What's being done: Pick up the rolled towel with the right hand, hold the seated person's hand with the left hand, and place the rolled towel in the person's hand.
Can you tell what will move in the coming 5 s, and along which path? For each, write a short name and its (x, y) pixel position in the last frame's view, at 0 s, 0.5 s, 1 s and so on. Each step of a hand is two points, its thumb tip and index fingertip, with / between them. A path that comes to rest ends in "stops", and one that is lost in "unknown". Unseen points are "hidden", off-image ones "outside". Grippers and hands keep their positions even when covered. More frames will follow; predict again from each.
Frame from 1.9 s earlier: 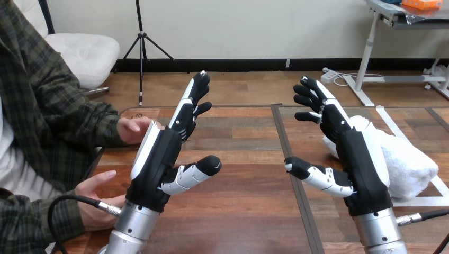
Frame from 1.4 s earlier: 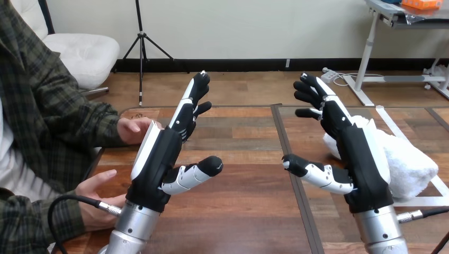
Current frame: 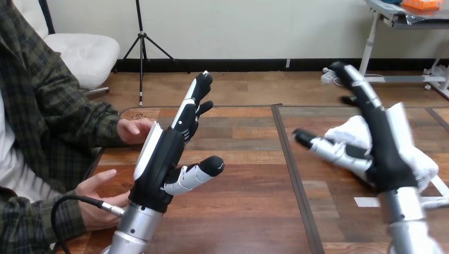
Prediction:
rolled white towel: (380, 156) (380, 156) (380, 156) (380, 156) (380, 156) (380, 158) (382, 163) (384, 168) (388, 165) stops
left robot hand: (222, 164)/(206, 72) (221, 165)/(206, 73) (220, 166)/(206, 75) (219, 167)/(205, 77) (217, 170)/(204, 82) (216, 171)/(204, 82) (216, 172)/(203, 76) (217, 173)/(201, 71) (215, 176)/(200, 74) (212, 180)/(197, 79) (212, 180)/(196, 78)
right robot hand: (295, 133)/(333, 65) (323, 129)/(369, 63) (341, 123)/(385, 64) (351, 119)/(393, 69) (347, 131)/(385, 89) (344, 138)/(381, 102) (345, 138)/(381, 105) (345, 139)/(382, 109) (348, 149)/(384, 119) (349, 158)/(386, 127) (348, 159)/(384, 129)
human hand on the right: (138, 132)/(158, 133) (137, 136)/(156, 136) (137, 138)/(156, 137) (137, 140)/(156, 138) (137, 141)/(159, 139) (138, 142)/(160, 140) (139, 143)/(157, 140) (140, 145)/(154, 141) (140, 145)/(157, 142) stops

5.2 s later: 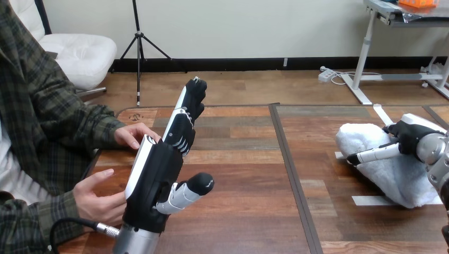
rolled white towel: (388, 164) (387, 164) (388, 165) (384, 169) (381, 171) (377, 173) (374, 175) (372, 177) (365, 175) (355, 169) (342, 160)
right robot hand: (347, 159)/(383, 129) (347, 161)/(382, 129) (349, 158)/(384, 130) (355, 162)/(380, 138) (353, 163)/(375, 139) (352, 165)/(370, 141) (349, 165)/(367, 142) (345, 162)/(365, 142) (338, 157)/(361, 140) (331, 150)/(354, 134) (321, 141)/(343, 124)
human hand on the right: (138, 147)/(156, 145) (138, 147)/(156, 146) (137, 148)/(156, 147) (136, 148)/(154, 147) (136, 148)/(154, 148) (136, 149)/(154, 148) (136, 149)/(153, 149) (136, 149)/(152, 149) (136, 149)/(151, 151) (135, 150)/(150, 153) (135, 150)/(148, 154)

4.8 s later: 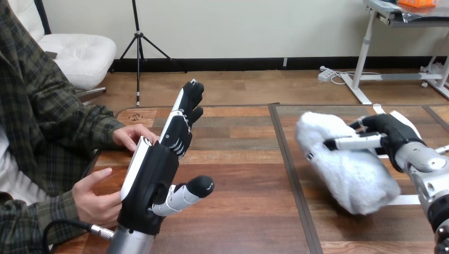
rolled white towel: (347, 163) (336, 156) (333, 156) (328, 158) (324, 160) (322, 160) (320, 159) (318, 157) (316, 150) (315, 147) (314, 142)
left robot hand: (211, 183)/(194, 80) (215, 187)/(196, 82) (208, 184)/(186, 77) (196, 183)/(169, 71) (175, 182)/(143, 70) (153, 188)/(123, 83) (132, 196)/(105, 100) (112, 204)/(91, 116) (99, 212)/(89, 133) (92, 221)/(90, 146) (93, 234)/(97, 164)
right robot hand: (325, 144)/(348, 128) (315, 136)/(335, 119) (312, 137)/(331, 118) (307, 140)/(326, 120) (303, 141)/(321, 122) (300, 141)/(319, 121) (299, 141)/(317, 121) (297, 139)/(315, 118) (294, 131)/(311, 110) (293, 128)/(311, 107) (293, 124)/(309, 102)

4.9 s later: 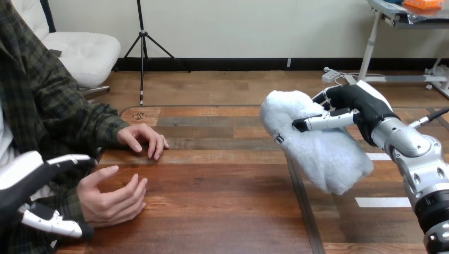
rolled white towel: (314, 142) (313, 142) (312, 146) (312, 147) (311, 147) (310, 149) (310, 149) (309, 150) (302, 160) (289, 174) (276, 183)
left robot hand: (92, 232)/(96, 162) (96, 241)/(100, 173) (97, 246)/(99, 179) (94, 245)/(96, 182) (86, 243)/(91, 189) (88, 234)/(89, 189) (88, 225)/(85, 174) (89, 216)/(80, 162) (91, 212)/(79, 159) (94, 211)/(81, 158) (96, 210)/(83, 157)
right robot hand: (293, 123)/(309, 102) (291, 125)/(308, 102) (290, 128)/(307, 105) (290, 128)/(307, 105) (290, 128)/(307, 104) (288, 131)/(305, 105) (288, 131)/(304, 106) (287, 132)/(303, 106) (281, 142)/(298, 117) (267, 156)/(282, 133) (253, 166)/(266, 144)
human hand on the left: (118, 168)/(137, 175) (120, 167)/(138, 174) (125, 167)/(143, 173) (128, 166)/(145, 172) (131, 170)/(149, 175) (128, 162)/(147, 165) (112, 142)/(135, 145) (97, 124)/(124, 126) (95, 121)/(123, 123) (98, 121)/(126, 122) (101, 121)/(129, 123)

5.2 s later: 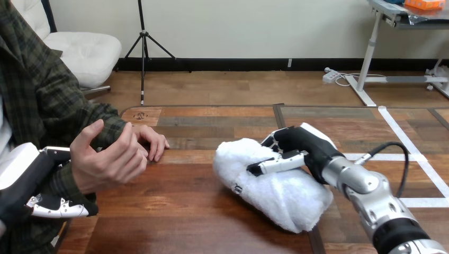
rolled white towel: (272, 185) (265, 183) (259, 181) (251, 182) (245, 180) (240, 178) (235, 181) (231, 183) (226, 184) (222, 185) (214, 173)
left robot hand: (97, 210)/(84, 157) (100, 209)/(88, 156) (110, 206)/(96, 153) (121, 202)/(107, 149) (131, 199)/(117, 148) (142, 196)/(126, 148) (148, 199)/(133, 150) (150, 203)/(135, 155) (149, 205)/(134, 158) stops
right robot hand: (248, 168)/(260, 147) (240, 168)/(252, 145) (234, 166)/(246, 143) (227, 167)/(239, 144) (220, 166)/(232, 142) (213, 165)/(224, 140) (209, 169)/(219, 141) (205, 172)/(214, 143) (201, 173)/(209, 144) (197, 174)/(205, 145) (189, 164)/(192, 136)
human hand on the left: (102, 121)/(130, 123) (105, 120)/(134, 123) (114, 116)/(149, 122) (125, 111)/(164, 119) (138, 109)/(178, 118) (151, 108)/(191, 117) (158, 110)/(200, 121) (162, 116)/(204, 127) (163, 121)/(204, 132) (164, 125)/(205, 137) (165, 128)/(205, 141)
human hand on the right: (147, 155)/(152, 160) (147, 155)/(152, 160) (147, 154)/(153, 159) (146, 152)/(153, 155) (146, 150)/(154, 151) (147, 149)/(156, 148) (150, 149)/(159, 149) stops

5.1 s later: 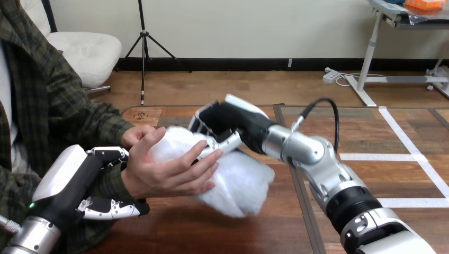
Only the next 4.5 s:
rolled white towel: (212, 171) (204, 158) (206, 159) (209, 162) (214, 164) (214, 162) (206, 153) (197, 153) (192, 153) (180, 153)
right robot hand: (187, 162)/(189, 133) (175, 152)/(180, 121) (179, 154)/(180, 120) (181, 156)/(182, 121) (184, 159)/(186, 123) (185, 158)/(185, 119) (179, 151)/(177, 109) (172, 153)/(168, 106) (170, 153)/(164, 105) (171, 153)/(159, 102)
human hand on the left: (165, 128)/(206, 142) (157, 128)/(201, 139) (143, 126)/(197, 142) (135, 128)/(195, 148) (138, 136)/(196, 158) (140, 141)/(193, 168) (136, 145)/(182, 179) (133, 148)/(175, 190) (130, 150)/(170, 197) (129, 151)/(171, 198)

